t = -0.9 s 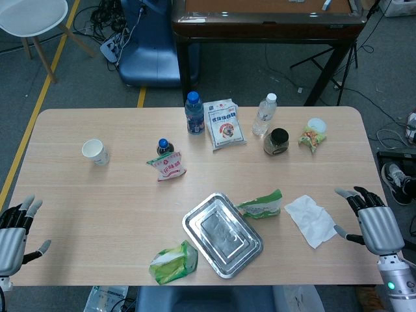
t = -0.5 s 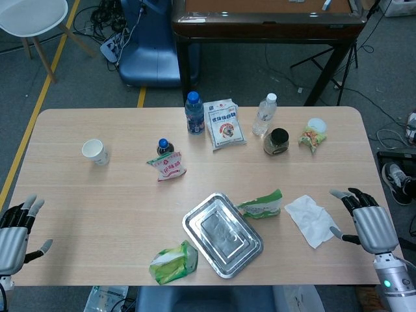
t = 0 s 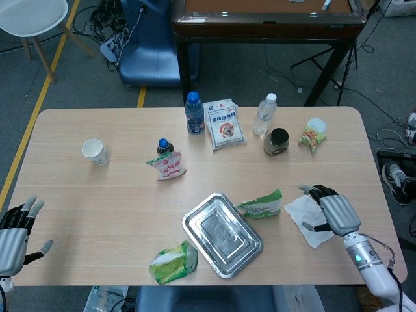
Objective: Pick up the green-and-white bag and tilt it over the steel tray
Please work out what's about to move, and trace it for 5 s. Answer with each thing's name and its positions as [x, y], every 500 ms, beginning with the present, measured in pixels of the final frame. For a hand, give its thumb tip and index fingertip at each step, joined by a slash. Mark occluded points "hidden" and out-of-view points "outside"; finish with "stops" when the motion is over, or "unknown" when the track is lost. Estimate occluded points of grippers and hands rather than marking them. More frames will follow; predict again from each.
green-and-white bag: [263, 206] [263, 206] [263, 206] [262, 203] [258, 196] [246, 204] [241, 210] [242, 213] [244, 210] [247, 205] [249, 204]
right robot hand: [303, 224]/[298, 187] [279, 220]/[273, 186] [269, 222]/[262, 190] [266, 214]/[263, 195] [266, 207]/[263, 198] [259, 212]/[254, 200] [254, 214]/[248, 202] [253, 215]/[246, 204] [255, 215]/[250, 203] [259, 214]/[255, 200] [258, 214]/[256, 201]

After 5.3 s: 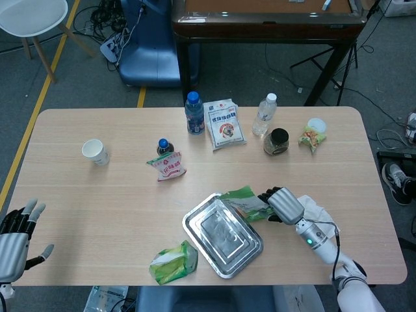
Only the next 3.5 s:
green-and-white bag: [248, 203] [252, 204] [260, 210] [267, 211] stops
left robot hand: [53, 245]/[44, 205] [56, 246]/[48, 204] [58, 246]/[51, 205] [59, 246]/[52, 205] [61, 246]/[54, 205] [61, 245]/[55, 204] stops
right robot hand: [257, 214]/[256, 201] [260, 215]/[259, 201] [267, 219]/[264, 201] [277, 225]/[273, 197] [289, 227]/[286, 199] [307, 228]/[304, 202] [329, 227]/[327, 204] [340, 228]/[339, 203]

